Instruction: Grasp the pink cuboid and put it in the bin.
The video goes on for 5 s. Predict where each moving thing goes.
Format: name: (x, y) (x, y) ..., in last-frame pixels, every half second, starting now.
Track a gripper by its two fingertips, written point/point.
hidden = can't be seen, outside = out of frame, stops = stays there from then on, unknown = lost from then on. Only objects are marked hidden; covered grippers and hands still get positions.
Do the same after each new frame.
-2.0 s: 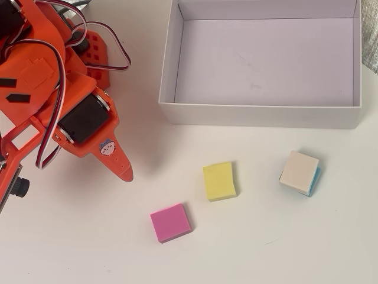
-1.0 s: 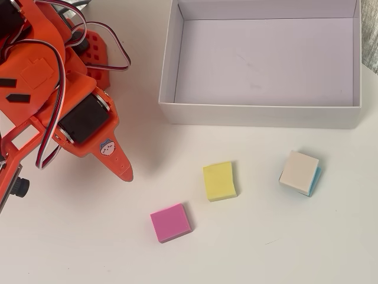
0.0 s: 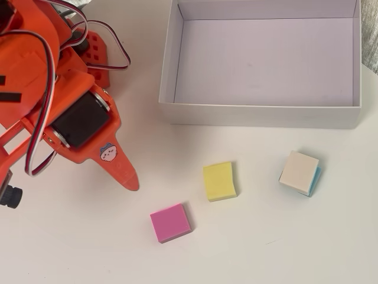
pink cuboid: (171, 223) (171, 223) hidden hidden hidden hidden (234, 206) (229, 97) (227, 60) (226, 72) (226, 83)
gripper: (133, 188)/(133, 188) (183, 205)/(195, 274) (153, 189)/(171, 274) (160, 192)/(180, 260) (160, 194)/(173, 241) (158, 202)/(162, 220) (218, 197)/(233, 214) (233, 47)/(254, 44) (227, 60)/(299, 37) (284, 188)/(340, 180) (134, 218)/(144, 237)

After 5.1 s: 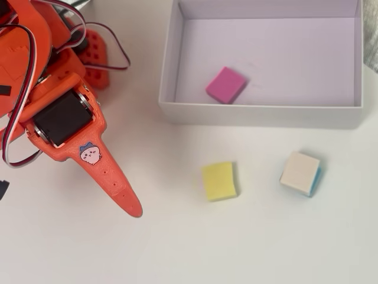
gripper: (131, 203)/(142, 222) (126, 188)/(126, 188) stops

